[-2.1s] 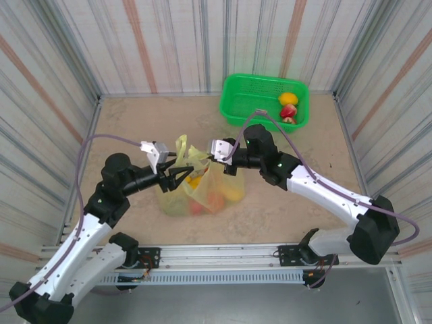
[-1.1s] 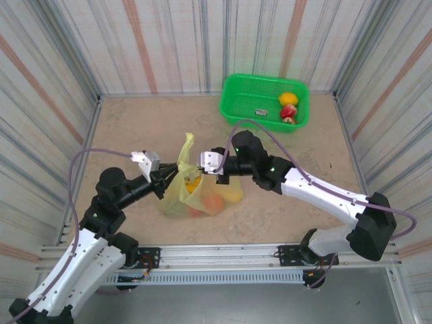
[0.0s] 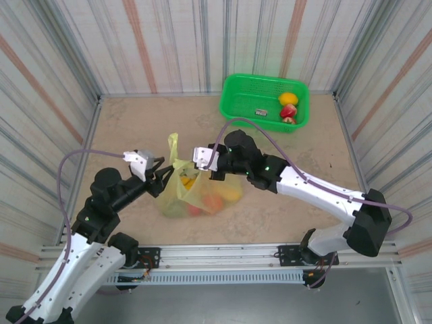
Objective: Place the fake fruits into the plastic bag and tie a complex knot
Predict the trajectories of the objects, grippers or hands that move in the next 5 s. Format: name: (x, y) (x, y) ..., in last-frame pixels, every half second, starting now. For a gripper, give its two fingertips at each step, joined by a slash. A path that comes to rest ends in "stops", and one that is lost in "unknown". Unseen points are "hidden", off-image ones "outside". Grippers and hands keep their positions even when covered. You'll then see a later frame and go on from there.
yellow plastic bag of fake fruit: (198, 188) (197, 189) (195, 188) (194, 189) (193, 191) (193, 187) (195, 182) (196, 178) (201, 175) (206, 173) (211, 171)
robot's left gripper: (165, 160)/(175, 166) (170, 163)/(181, 172) (165, 159)/(178, 168) (168, 161)/(179, 168) (166, 161)/(181, 173) (170, 162)/(178, 168) (178, 166)/(179, 166) (192, 143)/(192, 144) (204, 136)/(204, 137) (206, 141)/(206, 141) (207, 142)/(207, 142)
robot's right gripper: (193, 161)/(193, 161) (185, 163)/(185, 163) (185, 164)/(185, 164) (185, 162)/(185, 162) (181, 165)/(181, 164) (176, 170)/(176, 170) (179, 169)/(179, 169) (194, 148)/(194, 148) (206, 141)/(206, 139) (212, 138)/(220, 122) (200, 113)/(210, 110)

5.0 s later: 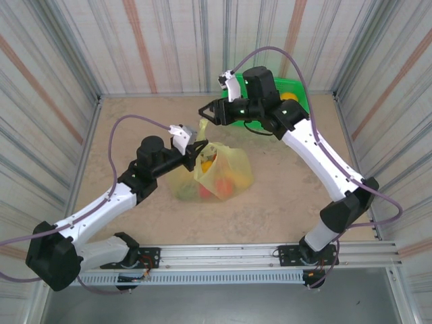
robot's left gripper: (207, 142)/(207, 142) (207, 142)/(207, 142) (209, 144)/(209, 144) (208, 144)/(208, 144) (208, 145)/(209, 145) (207, 144)/(209, 147) (206, 143)/(210, 148) (203, 141)/(210, 149) (203, 142)/(210, 151) (200, 139)/(208, 148) (199, 137)/(209, 148)
robot's right gripper: (200, 113)/(210, 109) (203, 124)/(210, 123) (200, 122)/(208, 121) (207, 128)/(207, 128) (212, 153)/(213, 153) (216, 146)/(216, 146) (217, 143)/(217, 143) (217, 142)/(217, 142) (216, 142)/(217, 142) (214, 144)/(214, 144) (210, 153)/(210, 153)

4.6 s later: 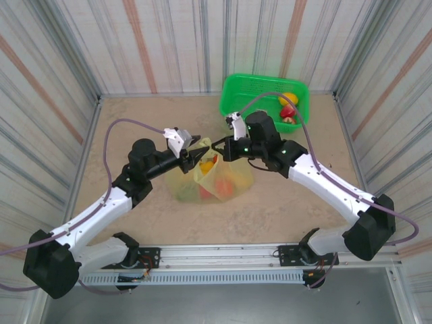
robot's left gripper: (200, 138)/(208, 148) (199, 137)/(209, 148) (197, 135)/(209, 148) (203, 142)/(208, 147) (206, 146)/(207, 146) stops
robot's right gripper: (213, 147)/(213, 147) (210, 153)/(210, 153) (206, 158)/(206, 158) (204, 168)/(208, 166) (210, 169)/(218, 161) (211, 156)/(216, 143) (207, 162)/(209, 153) (206, 162)/(207, 156) (205, 161)/(207, 153) (207, 157)/(207, 157) (209, 146)/(209, 146)

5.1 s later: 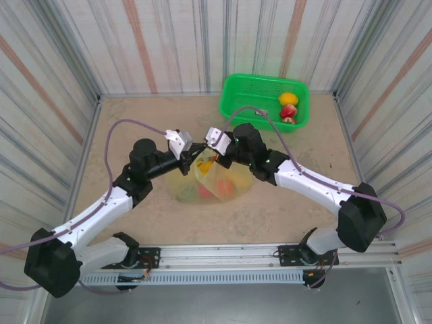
robot's left gripper: (204, 145)/(205, 147) (198, 139)/(207, 151) (176, 121)/(188, 127) (194, 146)/(199, 151) (199, 145)/(204, 152) (200, 144)/(206, 151) (196, 139)/(202, 145) (191, 137)/(197, 144) (182, 138)/(191, 145) (201, 135)/(207, 143) (208, 143)/(212, 152)

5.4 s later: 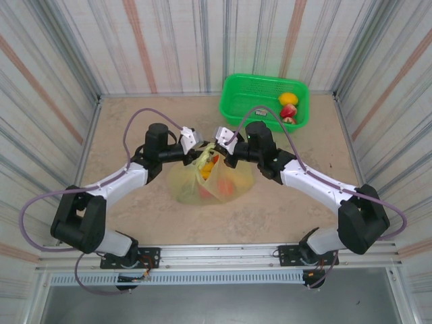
robot's right gripper: (210, 146)/(210, 146) (210, 146)/(210, 146) (210, 146)/(210, 145) (215, 146)/(220, 138) (211, 161)/(218, 155) (198, 168)/(208, 166) (206, 162)/(206, 162) (210, 167)/(213, 166) (210, 167)/(211, 167) (214, 166)/(214, 166) (222, 171)/(222, 171)

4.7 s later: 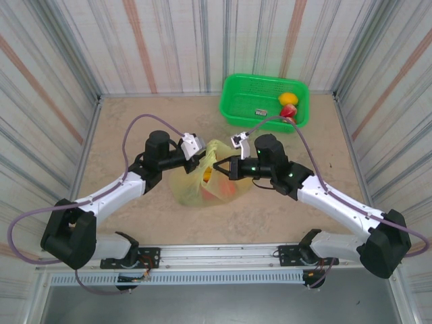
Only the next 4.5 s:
yellow plastic bag of fake fruit: (211, 176) (211, 177) (212, 176) (213, 176) (212, 177) (214, 174) (216, 171) (218, 167) (217, 169) (215, 178)
robot's left gripper: (211, 151)/(211, 151) (206, 149)/(207, 149) (196, 143)/(196, 143) (184, 143)/(184, 143) (197, 150)/(197, 150) (197, 150)/(197, 150) (184, 142)/(184, 142) (168, 136)/(168, 136) (157, 140)/(158, 140) (157, 146)/(169, 146)
robot's right gripper: (214, 166)/(214, 166) (227, 175)/(227, 175) (235, 181)/(235, 181) (246, 182)/(246, 182) (227, 190)/(232, 189) (221, 187)/(227, 185) (235, 176)/(235, 176) (255, 164)/(255, 164) (261, 164)/(261, 164) (255, 166)/(266, 167)

